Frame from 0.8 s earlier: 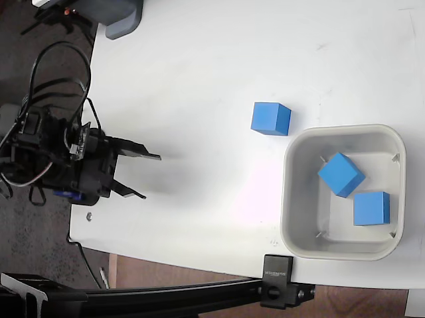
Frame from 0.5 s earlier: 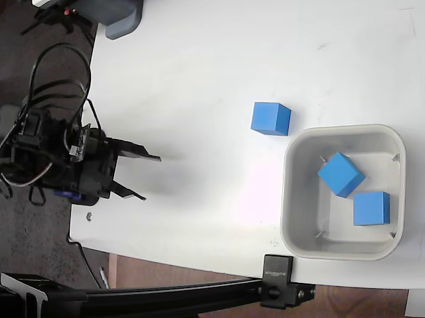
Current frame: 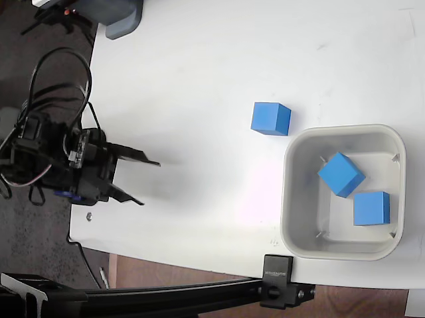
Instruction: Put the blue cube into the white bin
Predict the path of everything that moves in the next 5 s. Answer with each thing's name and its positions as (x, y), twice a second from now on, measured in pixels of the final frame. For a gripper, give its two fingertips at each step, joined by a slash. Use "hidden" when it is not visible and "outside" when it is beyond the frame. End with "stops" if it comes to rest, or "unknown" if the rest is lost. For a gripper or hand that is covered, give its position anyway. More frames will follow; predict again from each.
blue cube: (271, 119) (271, 119) (271, 119) (271, 119) (271, 119) (271, 119) (271, 119) (272, 118) (272, 120) (246, 134) (271, 164)
black gripper: (160, 164)/(143, 204) (156, 152)/(143, 196) (191, 120)/(178, 168) (236, 94)/(225, 141) (260, 87)/(250, 133) (271, 89)/(262, 134) (277, 95)/(269, 140) (279, 99)/(274, 136) (281, 103)/(277, 136) (255, 115)/(249, 153) (282, 141)/(274, 187)

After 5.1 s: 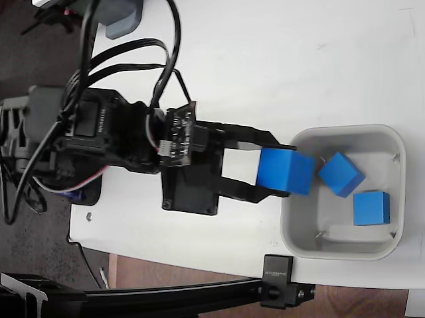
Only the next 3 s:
blue cube: (286, 172) (316, 219) (333, 209) stops
black gripper: (296, 148)/(289, 195) (304, 173)/(283, 233) (199, 152)/(181, 203) (155, 144)/(143, 187) (161, 149)/(149, 190) stops

